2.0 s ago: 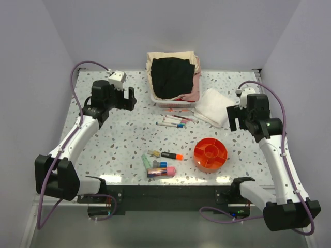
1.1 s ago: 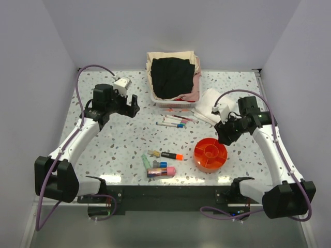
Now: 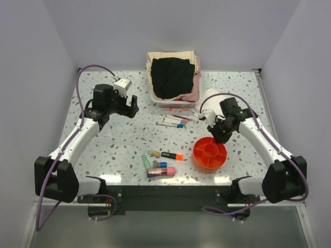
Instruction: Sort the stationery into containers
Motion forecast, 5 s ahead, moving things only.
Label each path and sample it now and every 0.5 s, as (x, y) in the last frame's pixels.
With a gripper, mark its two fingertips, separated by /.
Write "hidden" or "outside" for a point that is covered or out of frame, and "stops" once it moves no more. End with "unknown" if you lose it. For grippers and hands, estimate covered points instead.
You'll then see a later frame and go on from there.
orange round divided organizer: (209, 154) (183, 126) (153, 127) (144, 131) (143, 130) stops
small tan eraser: (157, 153) (157, 153) (157, 153) (157, 153) (157, 153) (157, 153) (157, 153) (157, 153) (157, 153) (157, 153) (152, 159)
robot's left gripper: (123, 102)/(138, 109) (93, 102)/(111, 103) (82, 105)/(101, 104) (83, 108)/(102, 107) (85, 108)/(103, 107) (88, 105)/(106, 105) (90, 106)/(108, 107) (88, 106)/(107, 107) (88, 106)/(107, 107) (89, 106)/(108, 107) (102, 105)/(118, 111)
robot's right gripper: (216, 142)/(216, 141) (188, 112)/(188, 112) (156, 113)/(156, 113) (147, 116)/(148, 116) (145, 116)/(148, 109) (174, 132)/(177, 124) (183, 155)/(184, 148) (178, 162)/(179, 154) (179, 162)/(179, 155) (176, 160)/(177, 152) (180, 156)/(181, 153)

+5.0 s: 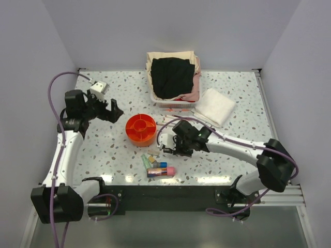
black highlighter with orange cap: (174, 152) (170, 130) (162, 125) (154, 123) (152, 116) (139, 116) (136, 111) (134, 113) (133, 115) (136, 120) (136, 120)
robot's left gripper: (107, 104)/(123, 111) (143, 100)/(147, 110) (155, 112)/(157, 120) (161, 119)/(162, 123) (157, 116)/(158, 117) (143, 112)/(145, 114) (139, 109)/(141, 111) (135, 111)/(137, 112) (133, 110)/(137, 113) (123, 91)/(133, 97) (118, 81)/(130, 91)
robot's right gripper: (181, 154)/(181, 150) (179, 130)/(178, 126) (169, 121)/(167, 118) (162, 117)/(159, 115) (174, 111)/(170, 101) (180, 107)/(182, 96) (177, 110)/(179, 99) (175, 111)/(178, 100) (175, 112)/(177, 101) (177, 121)/(180, 113) (178, 130)/(180, 126)

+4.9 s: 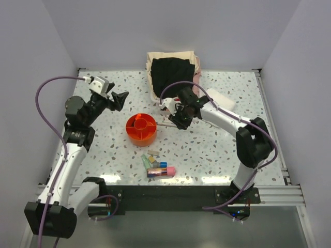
white marker with blue cap: (170, 125) (170, 125) (170, 125) (170, 125) (170, 125) (170, 125) (170, 126) (171, 130) (164, 111) (142, 105) (136, 110)
robot's left gripper: (114, 84)/(128, 92) (144, 77)/(148, 88) (174, 113)/(173, 120) (174, 121)/(173, 126) (171, 127)/(171, 130) (174, 123)/(173, 127) (174, 126)/(173, 128) (175, 129)/(175, 132) (184, 118)/(184, 121) (146, 103)/(148, 105) (135, 105)/(137, 107)
robot's right gripper: (178, 128)/(180, 124) (189, 110)/(192, 108) (213, 92)/(222, 89) (214, 99)/(224, 98) (215, 101)/(224, 100) (214, 102)/(223, 101) (213, 103)/(223, 102) (214, 104)/(223, 103) (219, 99)/(228, 97) (223, 100)/(232, 98) (224, 103)/(233, 101)

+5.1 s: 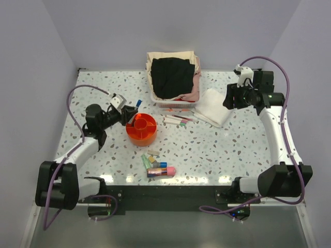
white marker with blue cap: (135, 112) (136, 117) (138, 119) (138, 119) (138, 119) hidden hidden hidden hidden (138, 119) (138, 119)
white marker with green cap: (174, 123) (174, 123) (174, 123) (174, 123) (174, 123) (174, 123) (174, 124) (174, 124) (171, 124) (153, 99) (138, 109)
robot's left gripper: (135, 108)/(137, 110) (134, 112)/(137, 115) (131, 99)/(137, 105) (173, 101)/(172, 108) (173, 124)/(172, 129) (175, 124)/(174, 128) (177, 122)/(176, 126) (177, 124)/(176, 127) (178, 128)/(178, 128) (154, 97)/(154, 97) (138, 105)/(138, 105)

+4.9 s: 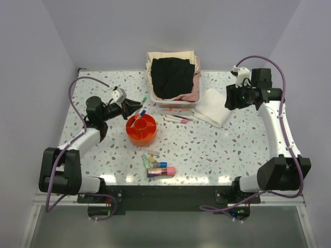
white marker with green cap: (139, 107) (136, 115) (133, 116) (133, 119) (133, 118) (132, 118) (132, 118) hidden hidden hidden hidden
robot's left gripper: (141, 104)/(142, 104) (137, 111)/(137, 111) (134, 113)/(134, 113) (134, 117)/(134, 117) (132, 114)/(135, 117) (149, 73)/(152, 85) (177, 114)/(176, 119) (176, 122)/(175, 125) (177, 120)/(176, 123) (178, 120)/(177, 124) (180, 125)/(180, 126)

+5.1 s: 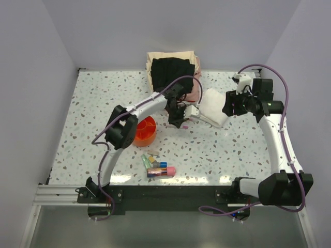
white marker with pink cap: (177, 127) (152, 88) (141, 105) (133, 119) (132, 120) (133, 121) (133, 120) (133, 120) hidden hidden hidden
robot's left gripper: (180, 126)/(180, 126) (157, 86)/(157, 86) (136, 106)/(136, 106) (134, 116)/(135, 116) (133, 119)/(134, 120) (131, 112)/(134, 116) (157, 85)/(158, 95) (181, 115)/(177, 124) stops
robot's right gripper: (223, 110)/(232, 107) (226, 109)/(235, 106) (227, 110)/(236, 107) (228, 109)/(237, 106) (227, 110)/(237, 107) (227, 111)/(236, 108) (226, 114)/(236, 111) (227, 105)/(240, 102) (225, 114)/(237, 111) (223, 114)/(234, 111) (222, 114)/(234, 111)

